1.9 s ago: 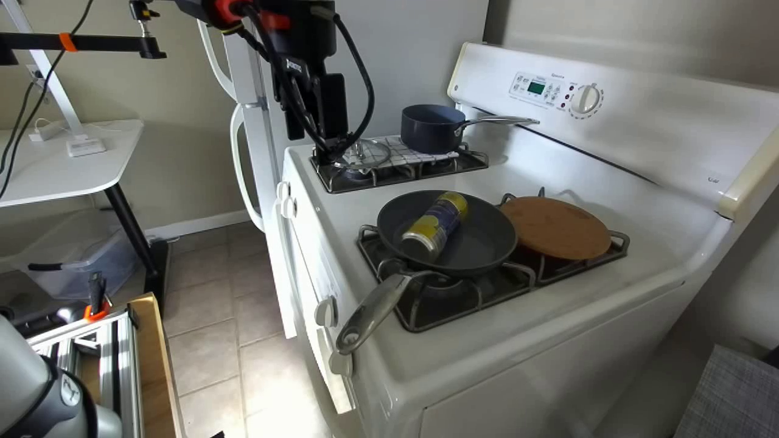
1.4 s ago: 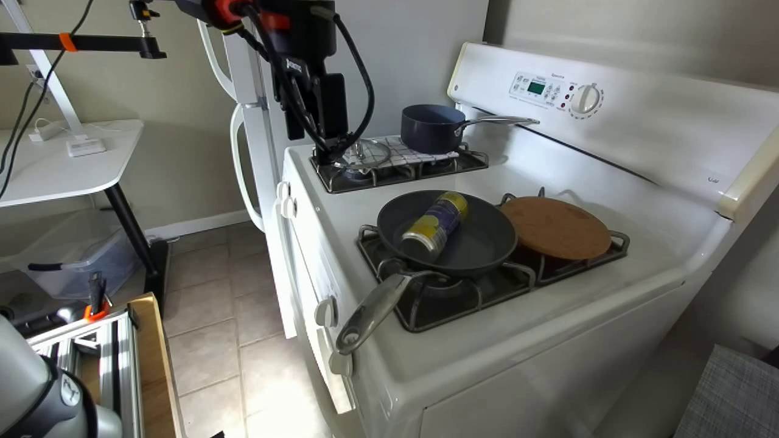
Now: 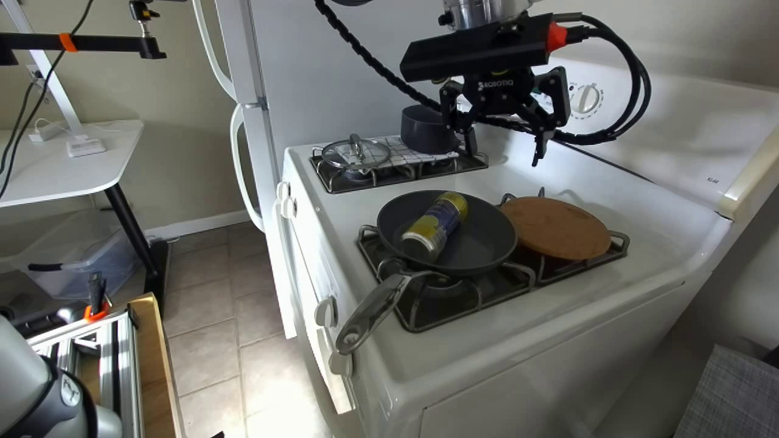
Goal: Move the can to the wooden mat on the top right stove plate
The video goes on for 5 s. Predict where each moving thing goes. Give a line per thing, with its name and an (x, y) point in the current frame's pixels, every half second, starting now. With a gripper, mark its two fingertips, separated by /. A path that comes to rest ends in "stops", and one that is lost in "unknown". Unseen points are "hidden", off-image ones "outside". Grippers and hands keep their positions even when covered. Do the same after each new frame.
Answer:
yellow and blue spray can: (436, 224) (436, 224) (436, 224) (436, 224) (436, 224) (436, 224) (436, 224) (436, 224) (444, 218) (461, 194) (471, 165)
gripper: (540, 155)/(476, 155) (502, 170)/(444, 168) (470, 183)/(419, 175) (474, 192)/(425, 184) (475, 203)/(429, 194) (475, 206)/(431, 197) (474, 214)/(429, 202) (470, 219)/(431, 209) (474, 219)/(442, 211) (493, 177)/(460, 171) (506, 143)/(470, 139)

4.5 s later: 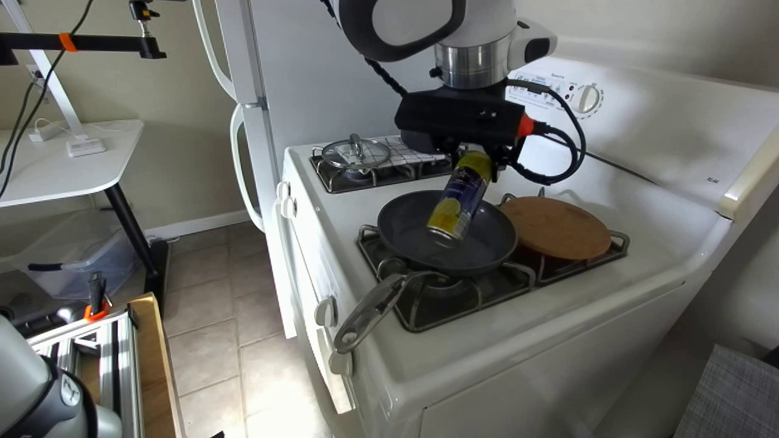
yellow and blue spray can: (460, 196) (470, 167) (477, 140) (489, 135) (495, 142) (508, 146) (568, 152) (599, 120) (576, 115) (572, 127) (568, 141)
gripper: (492, 180)/(459, 173) (505, 146)/(469, 142) (514, 117)/(480, 113) (524, 112)/(493, 108) (534, 120)/(504, 115) (542, 123)/(513, 117) (634, 128)/(597, 122) (644, 81)/(611, 81) (617, 80)/(591, 85) (611, 95)/(587, 98) (620, 100)/(597, 105)

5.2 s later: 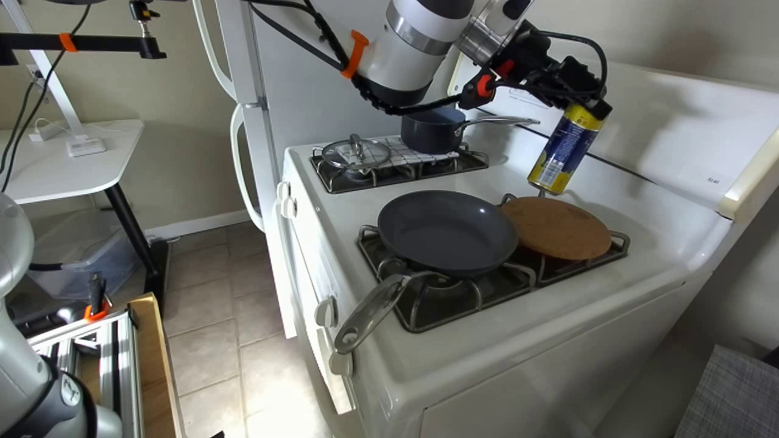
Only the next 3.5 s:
yellow and blue spray can: (566, 147) (565, 151) (564, 152) (561, 158) (572, 156) (572, 174) stops
gripper: (605, 115)/(585, 117) (603, 119)/(584, 120) (599, 119)/(585, 120) (594, 130)/(580, 124) (606, 127)/(589, 121) (604, 147)/(589, 140) (602, 153)/(587, 146) (601, 152)/(585, 146)

